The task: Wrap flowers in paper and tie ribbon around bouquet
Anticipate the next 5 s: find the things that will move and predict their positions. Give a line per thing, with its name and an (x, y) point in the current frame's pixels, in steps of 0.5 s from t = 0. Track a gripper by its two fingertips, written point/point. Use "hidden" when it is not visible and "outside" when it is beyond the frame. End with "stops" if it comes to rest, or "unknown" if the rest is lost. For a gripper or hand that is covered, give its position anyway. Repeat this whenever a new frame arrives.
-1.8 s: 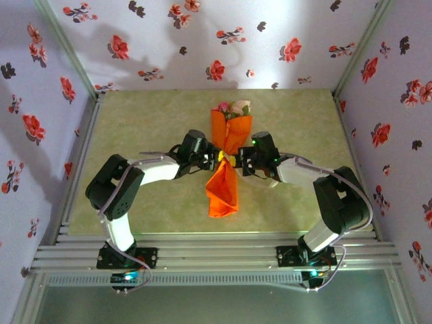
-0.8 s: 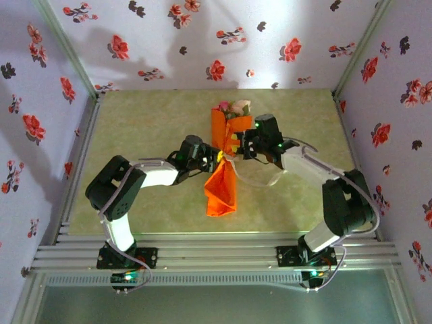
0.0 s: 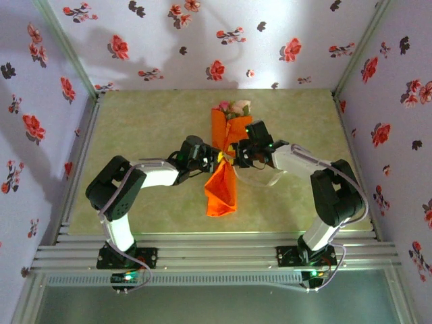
cream ribbon: (243, 171) (243, 171) (243, 171) (243, 171) (242, 170) (238, 167) (237, 167) (236, 166) (234, 165) (230, 163) (227, 162)
robot's left gripper: (222, 153)/(222, 153) (222, 155)/(222, 155) (222, 155)/(222, 155) (222, 156)/(222, 155) (222, 155)/(222, 155) (220, 162)/(221, 150) (207, 169)/(209, 153) (211, 170)/(213, 155) (215, 160)/(215, 160) (209, 156)/(209, 156) (208, 162)/(208, 162)
robot's right gripper: (230, 152)/(230, 160) (230, 152)/(230, 160) (229, 153)/(229, 160) (229, 155)/(229, 159) (230, 154)/(230, 155) (233, 150)/(233, 150) (234, 150)/(234, 150) (234, 150)/(234, 150) (234, 150)/(234, 150) (240, 148)/(240, 149) (251, 151)/(251, 151)

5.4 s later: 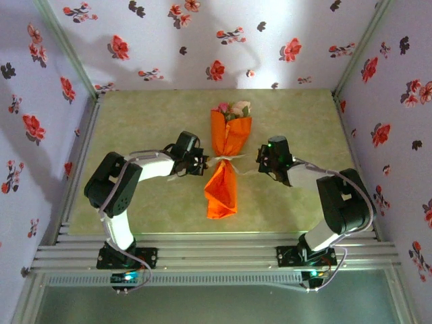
robot's right gripper: (259, 153)/(259, 154) (267, 151)/(267, 151) (272, 152)/(272, 152) (281, 153)/(281, 153) (270, 149)/(268, 157) (252, 148)/(249, 158) (244, 143)/(242, 153) (249, 147)/(249, 147) (259, 150)/(259, 150) (263, 151)/(262, 152) (267, 153)/(267, 154)

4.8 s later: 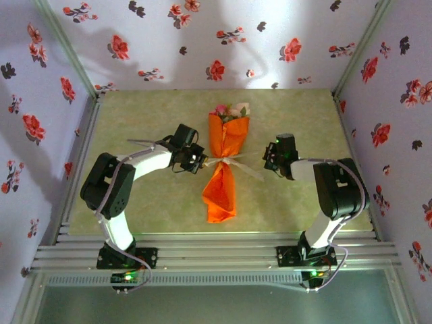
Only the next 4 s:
robot's left gripper: (205, 161)/(205, 161) (196, 161)/(203, 148) (171, 151)/(183, 132) (109, 173)/(133, 159) (103, 183)/(126, 174) (99, 161)/(122, 152) (103, 166)/(125, 156) (120, 162)/(143, 159) (115, 151)/(138, 148)
robot's right gripper: (267, 152)/(267, 152) (272, 133)/(271, 150) (281, 133)/(295, 154) (308, 156)/(332, 168) (291, 160)/(314, 165) (294, 151)/(316, 156) stops

